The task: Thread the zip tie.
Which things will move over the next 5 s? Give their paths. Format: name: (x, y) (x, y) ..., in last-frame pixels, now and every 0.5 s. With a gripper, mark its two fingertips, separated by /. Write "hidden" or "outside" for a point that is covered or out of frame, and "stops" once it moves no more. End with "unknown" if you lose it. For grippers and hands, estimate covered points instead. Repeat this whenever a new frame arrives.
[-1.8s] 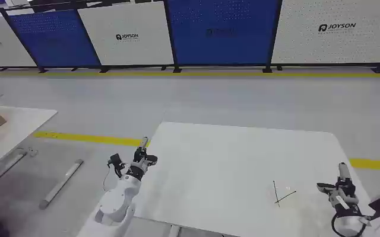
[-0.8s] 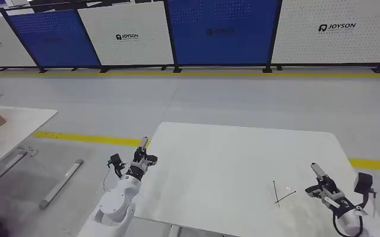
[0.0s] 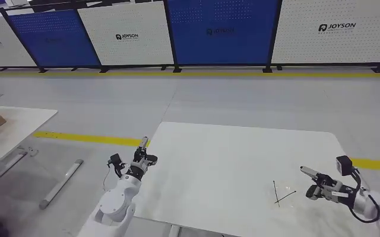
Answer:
robot's right gripper: (301, 167)/(306, 191) (304, 168)/(309, 191) (299, 173)/(311, 194) (293, 174)/(304, 194) (287, 177)/(302, 196) (285, 180)/(298, 195) (289, 187)/(294, 193) (290, 189)/(293, 193) (293, 189)/(293, 189) (303, 192)/(303, 193) (298, 187)/(298, 187)

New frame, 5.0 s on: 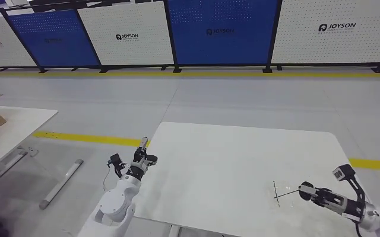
black zip tie: (287, 194) (284, 191) (282, 190) (278, 187) (262, 180) (255, 181) (247, 182) (241, 179) (241, 174) (241, 169) (240, 165)
robot's left gripper: (152, 156)/(145, 136) (152, 156)/(145, 136) (178, 164)/(178, 147) (183, 166)/(186, 151) (197, 176)/(202, 163) (204, 183)/(212, 171) (209, 185)/(217, 173) (219, 183)/(224, 169) (220, 176)/(222, 162) (222, 177)/(225, 163) (227, 175)/(231, 160)
robot's right gripper: (298, 187)/(298, 187) (293, 185)/(293, 185) (293, 185)/(293, 185) (295, 179)/(295, 179) (274, 176)/(274, 176) (267, 177)/(267, 177) (260, 179)/(260, 179) (251, 176)/(251, 176) (257, 167)/(257, 167) (257, 166)/(257, 166) (251, 165)/(251, 165)

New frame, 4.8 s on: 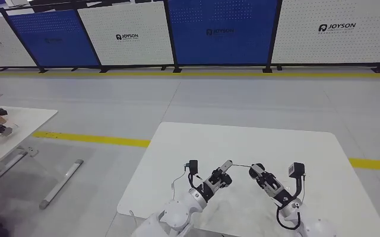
black zip tie: (240, 165) (240, 165) (236, 167) (236, 167) (236, 167) (236, 167) (236, 167) (236, 166) (236, 168) (226, 167) (225, 169)
robot's left gripper: (227, 175)/(230, 160) (229, 169)/(233, 153) (230, 170)/(233, 154) (229, 170)/(232, 154) (235, 167)/(237, 160) (237, 167)/(239, 161) (239, 166)/(240, 164) (239, 166)/(240, 163) (239, 166)/(240, 166) (228, 165)/(228, 165) (226, 167)/(227, 167)
robot's right gripper: (251, 165)/(251, 165) (251, 165)/(251, 165) (247, 166)/(247, 166) (247, 166)/(247, 166) (247, 166)/(247, 166) (247, 166)/(247, 166) (247, 166)/(247, 166) (247, 166)/(247, 166) (247, 165)/(247, 166) (265, 166)/(261, 177) (267, 167)/(261, 178)

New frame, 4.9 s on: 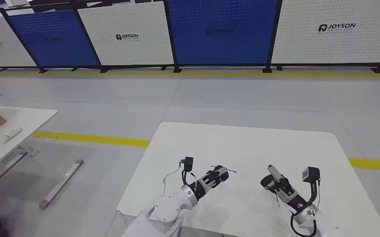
black zip tie: (224, 169) (229, 171) (226, 165) (213, 160) (216, 165) (218, 168) (216, 157) (214, 159) (216, 165) (218, 170) (221, 171)
robot's left gripper: (226, 167)/(227, 167) (231, 169)/(231, 169) (228, 163)/(228, 163) (213, 159)/(213, 159) (219, 165)/(219, 164) (221, 169)/(221, 169) (220, 155)/(220, 154) (215, 156)/(214, 156) (216, 161)/(216, 160) (220, 168)/(220, 168) (225, 172)/(225, 172)
robot's right gripper: (269, 166)/(263, 177) (290, 170)/(281, 178) stops

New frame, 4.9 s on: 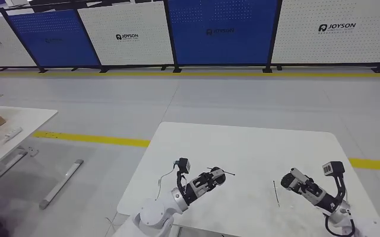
robot's right gripper: (292, 170)/(282, 178) (292, 170)/(282, 178) (287, 177)/(285, 182) (293, 191)/(297, 189) (278, 198)/(291, 190) (269, 197)/(288, 188) (263, 195)/(283, 189) (261, 194)/(284, 189) (266, 190)/(290, 190) (271, 191)/(284, 192) (269, 191)/(282, 192)

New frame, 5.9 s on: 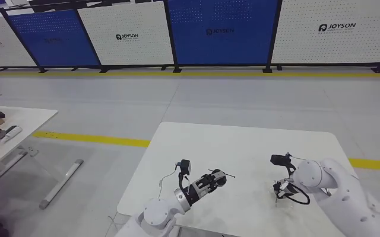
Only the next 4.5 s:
black zip tie: (221, 173) (221, 173) (221, 173) (222, 173) (223, 174) (226, 174) (233, 180) (234, 180) (235, 177) (235, 174)
black zip tie: (276, 193) (280, 186) (283, 180) (284, 174) (285, 171) (288, 169) (291, 174) (290, 177) (287, 178) (285, 179)
robot's left gripper: (224, 171)/(224, 171) (224, 171)/(224, 171) (224, 171)/(224, 171) (225, 171)/(225, 171) (226, 173)/(226, 172) (228, 171)/(228, 171) (237, 181)/(237, 181) (237, 177)/(237, 177) (239, 175)/(239, 175) (239, 174)/(239, 174)
robot's right gripper: (273, 193)/(275, 193) (277, 189)/(278, 189) (281, 177)/(282, 177) (282, 172)/(283, 172) (284, 168)/(284, 169) (285, 166)/(285, 166) (289, 172)/(290, 172) (288, 172)/(288, 172) (283, 175)/(283, 175) (283, 175)/(283, 175)

